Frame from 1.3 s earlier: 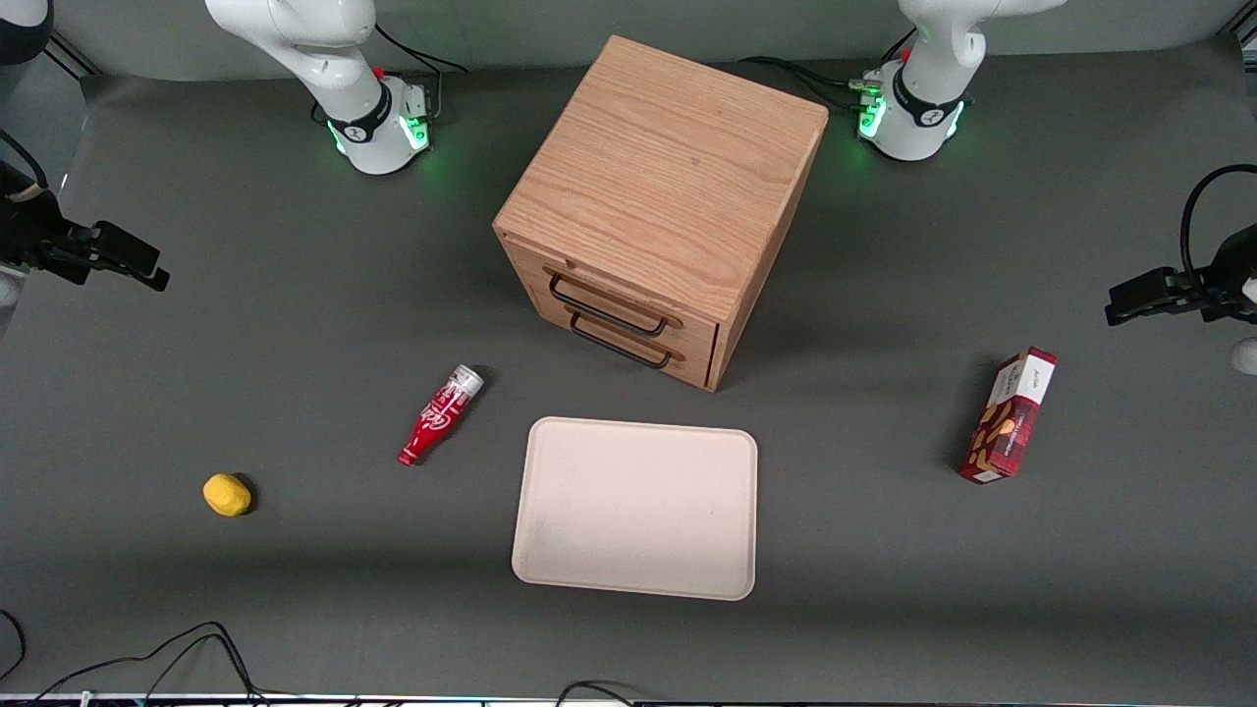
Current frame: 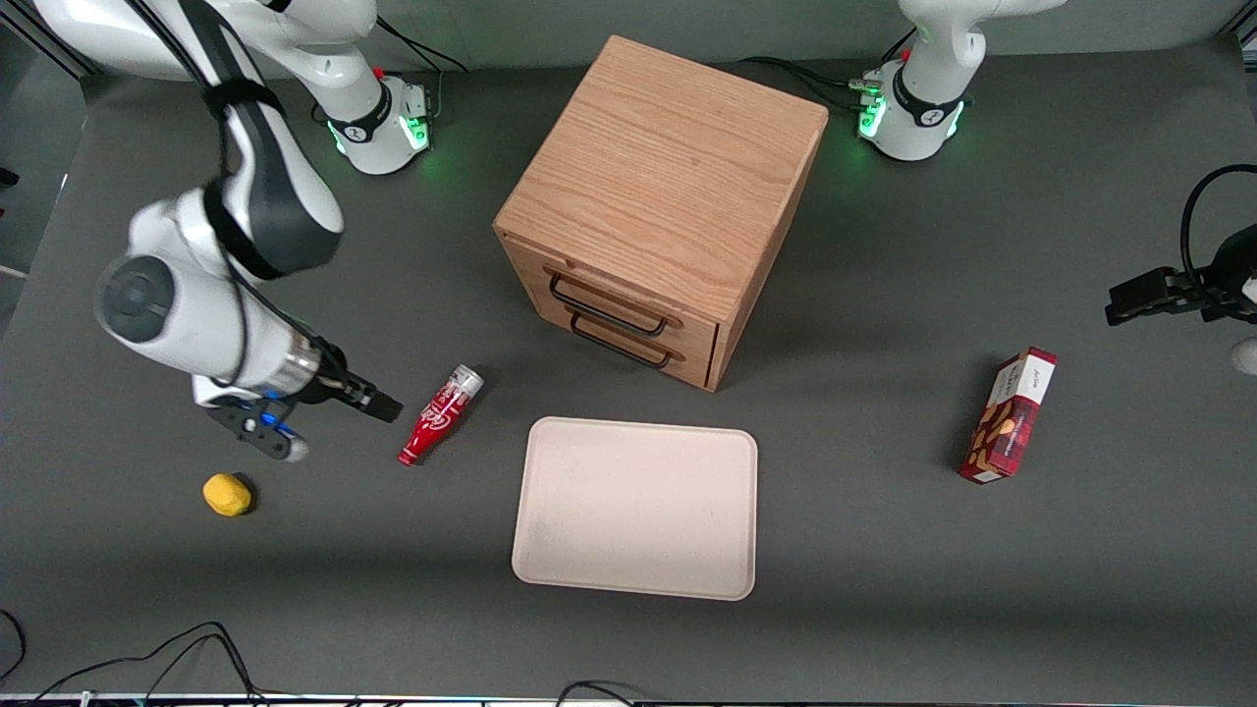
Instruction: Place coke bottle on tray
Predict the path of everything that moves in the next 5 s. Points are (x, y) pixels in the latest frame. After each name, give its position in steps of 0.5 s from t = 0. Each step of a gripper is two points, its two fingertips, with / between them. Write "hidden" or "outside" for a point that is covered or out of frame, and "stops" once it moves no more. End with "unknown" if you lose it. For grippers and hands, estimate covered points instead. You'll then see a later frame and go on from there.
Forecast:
red coke bottle: (440, 414) (440, 414) (440, 414) (440, 414) (440, 414) (416, 429) (422, 461) (474, 480) (534, 487) (541, 493) (544, 497)
gripper: (349, 383)/(397, 411) (402, 394)/(443, 422) (421, 397)/(459, 424) (427, 401)/(460, 425) (434, 406)/(456, 422) (411, 414)/(434, 430) (399, 445)/(431, 460) (478, 490)/(513, 493) (523, 482)/(553, 484) (527, 492)/(557, 495) (529, 493)/(564, 496)

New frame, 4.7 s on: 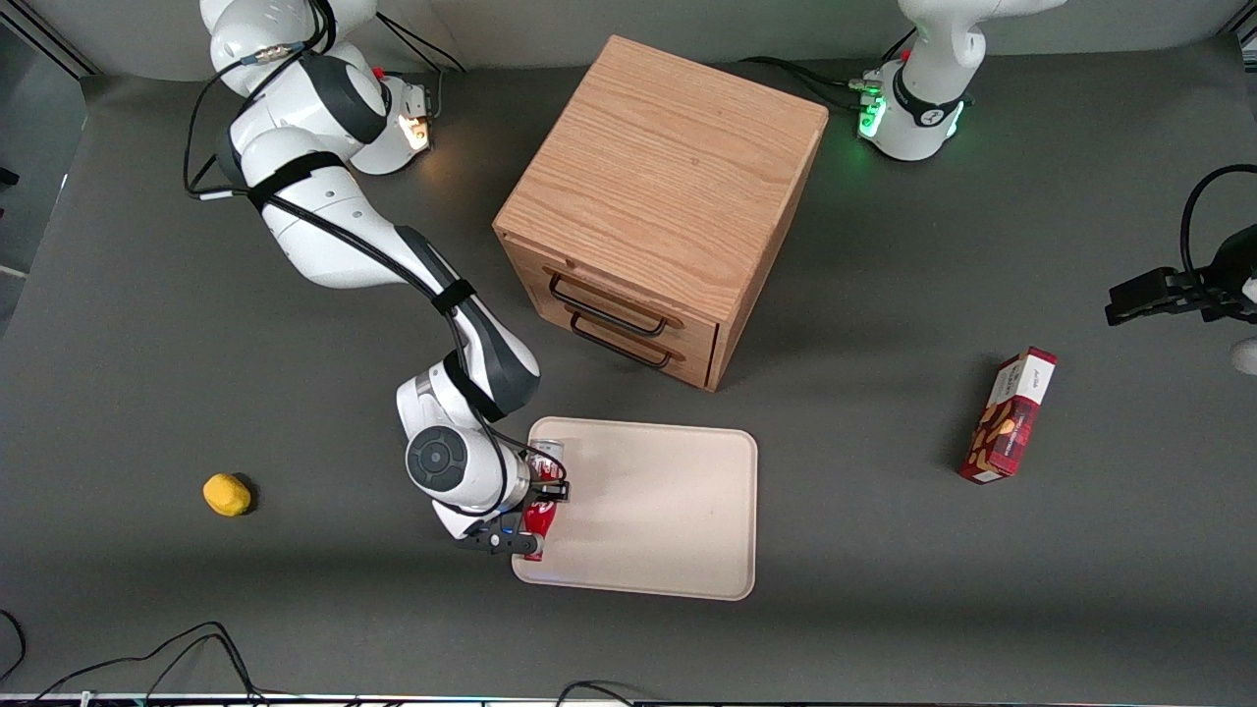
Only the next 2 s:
gripper: (530, 495)/(560, 497) (524, 495)/(572, 498) (433, 504)/(491, 512) (247, 428)/(307, 444) (178, 319)/(238, 334)

